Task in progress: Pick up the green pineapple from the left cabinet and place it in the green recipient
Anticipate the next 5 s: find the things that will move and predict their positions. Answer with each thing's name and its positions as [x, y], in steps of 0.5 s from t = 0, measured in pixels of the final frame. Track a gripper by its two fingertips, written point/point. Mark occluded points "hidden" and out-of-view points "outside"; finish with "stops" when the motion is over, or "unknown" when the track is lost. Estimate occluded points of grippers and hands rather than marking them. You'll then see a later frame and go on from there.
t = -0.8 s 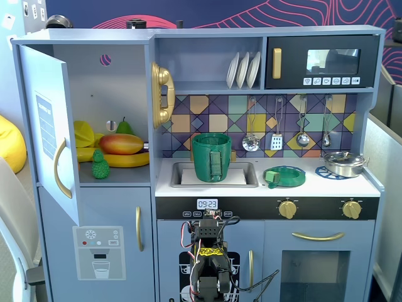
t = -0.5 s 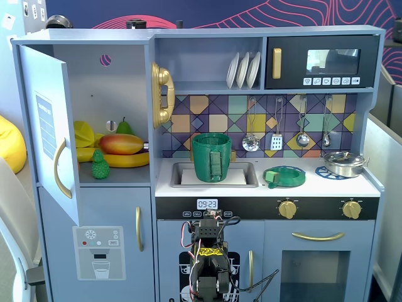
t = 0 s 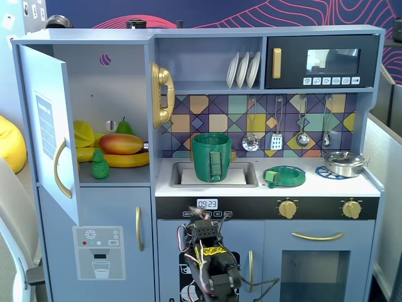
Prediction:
green toy pineapple: [100, 165] [100, 165] [100, 165] [100, 165] [101, 165] [102, 164] [103, 164] [122, 163] [146, 161] hidden hidden
gripper: [195, 259]/[195, 259] [132, 188]/[134, 202] [115, 164]/[119, 182] [103, 155]/[106, 173] [111, 152]/[114, 172] [108, 151]/[111, 171] [103, 153]/[104, 163] [113, 159]/[115, 164] [181, 145]/[183, 150] [208, 113]/[209, 118] [218, 111]/[219, 128]

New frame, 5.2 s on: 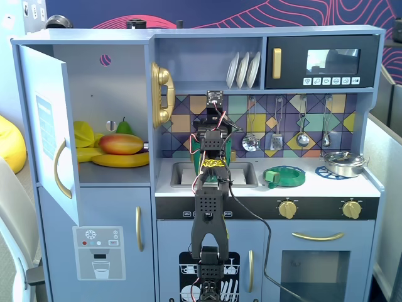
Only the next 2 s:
gripper: [219, 112]/[219, 131] [215, 167]/[214, 188] [211, 256]/[210, 267] [211, 271]/[210, 276] unknown

